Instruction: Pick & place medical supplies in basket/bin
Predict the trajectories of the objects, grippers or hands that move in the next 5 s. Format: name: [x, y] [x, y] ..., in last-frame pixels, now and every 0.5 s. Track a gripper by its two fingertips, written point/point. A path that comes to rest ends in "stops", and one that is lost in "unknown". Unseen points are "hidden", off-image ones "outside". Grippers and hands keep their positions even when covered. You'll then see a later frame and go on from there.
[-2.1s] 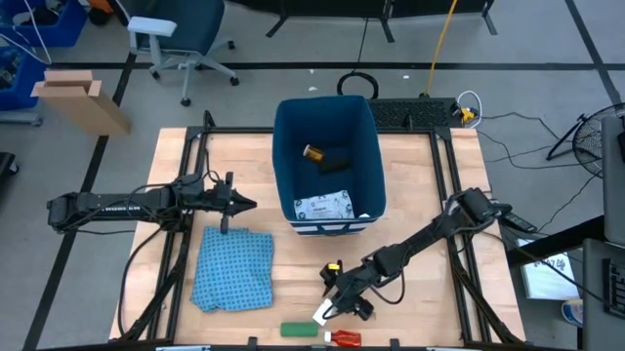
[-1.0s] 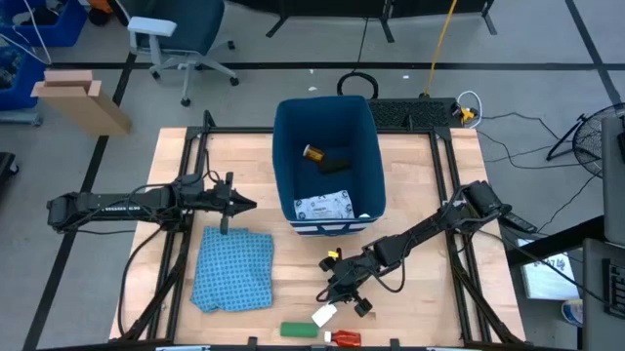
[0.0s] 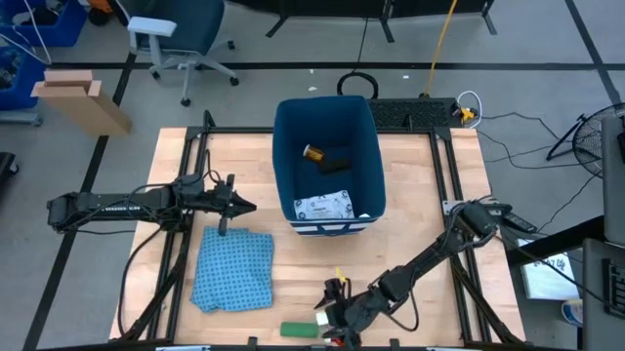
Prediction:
white pill bottle: [328, 317] [325, 310] [333, 299] [365, 270] [395, 229] [399, 191] [378, 175] [340, 174] [317, 173] hidden [335, 177]
robot's right gripper: [321, 333]/[314, 309] [319, 320]/[315, 298] [322, 310]/[319, 299] [365, 279]/[359, 267] [399, 244]/[393, 232] [401, 219]/[397, 206] [353, 147]/[355, 134] [306, 152]/[305, 143] [320, 192]/[318, 183] [326, 189]/[325, 177] [329, 162]/[329, 146]

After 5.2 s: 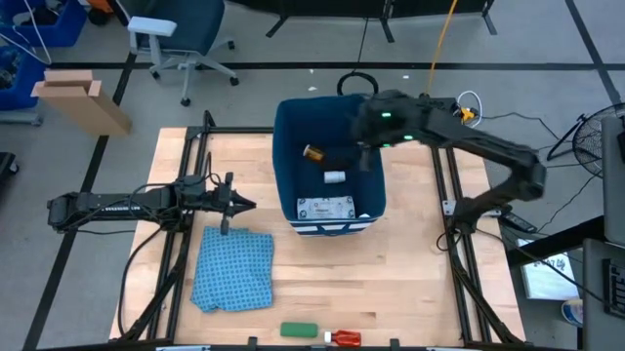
robot's left gripper: [256, 205]/[256, 207] [256, 203]/[256, 205] [256, 195]/[256, 197] [256, 195]/[256, 197] [256, 199]/[256, 201] [262, 223]/[262, 226] [285, 313]/[284, 317] [302, 315]/[298, 337] [294, 313]/[290, 338] [295, 309]/[291, 327] [295, 318]/[293, 322]
robot's right gripper: [342, 153]/[342, 139] [392, 176]/[392, 175] [386, 218]/[386, 218] [392, 232]/[392, 232] [393, 225]/[393, 225] [392, 226]/[392, 226] [392, 216]/[392, 216] stops

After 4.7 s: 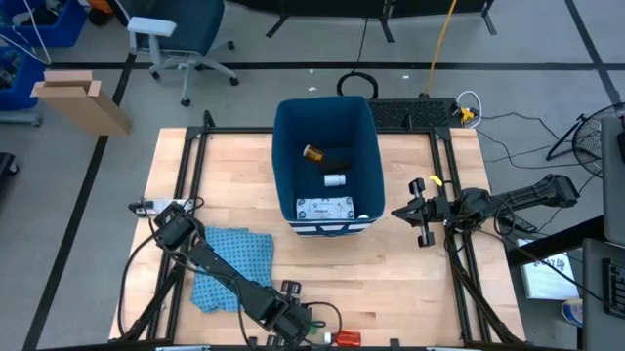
green bandage roll: [301, 327] [301, 320] [261, 256] [247, 202] [255, 190] [291, 186] [327, 182] [342, 184] [342, 190] stops
robot's left gripper: [293, 313]/[290, 325] [295, 310]/[292, 317] [265, 254]/[263, 259] [253, 205]/[253, 210] [254, 188]/[254, 192] [308, 151]/[308, 155] [333, 173]/[333, 177] [334, 184]/[335, 188] [334, 179]/[334, 190] [306, 154]/[304, 177] [247, 175]/[247, 176]

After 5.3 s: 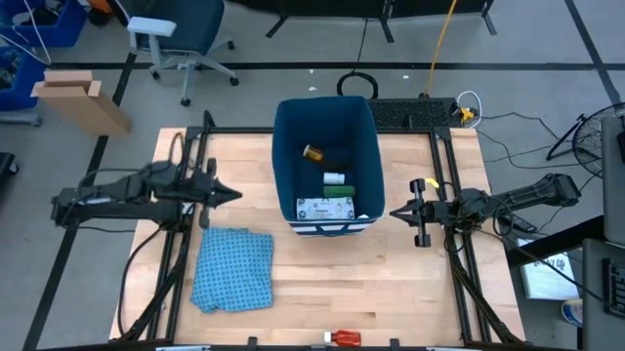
robot's right gripper: [391, 214]/[391, 214] [391, 214]/[391, 214] [390, 214]/[390, 214] [398, 211]/[398, 211] [383, 224]/[383, 224] [346, 297]/[345, 290] [336, 346]/[333, 323] outside/[331, 335] [343, 349]/[343, 330] [346, 348]/[345, 328] [347, 340]/[346, 330]

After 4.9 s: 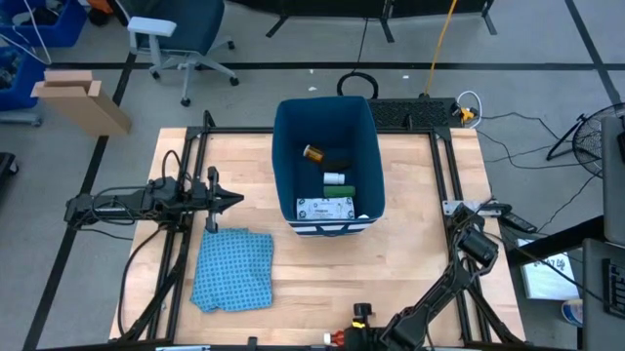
red bottle with white cap: [343, 338] [349, 319] [378, 280] [400, 251] [407, 219] [382, 163] [333, 138] [304, 169] [311, 193] [311, 190] [312, 187]
robot's right gripper: [346, 342]/[346, 330] [354, 324]/[353, 312] [375, 289]/[372, 277] [400, 256]/[397, 245] [407, 235]/[405, 224] [392, 161]/[395, 149] [321, 135]/[323, 126] [307, 172]/[308, 164] [315, 195]/[315, 188] [313, 191]/[313, 179] [318, 167]/[318, 152]

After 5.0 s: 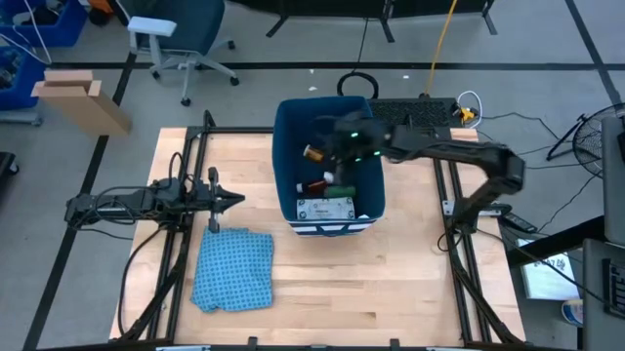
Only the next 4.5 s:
robot's right gripper: [318, 167]/[318, 152] [361, 174]/[361, 173] [390, 202]/[390, 202] stops

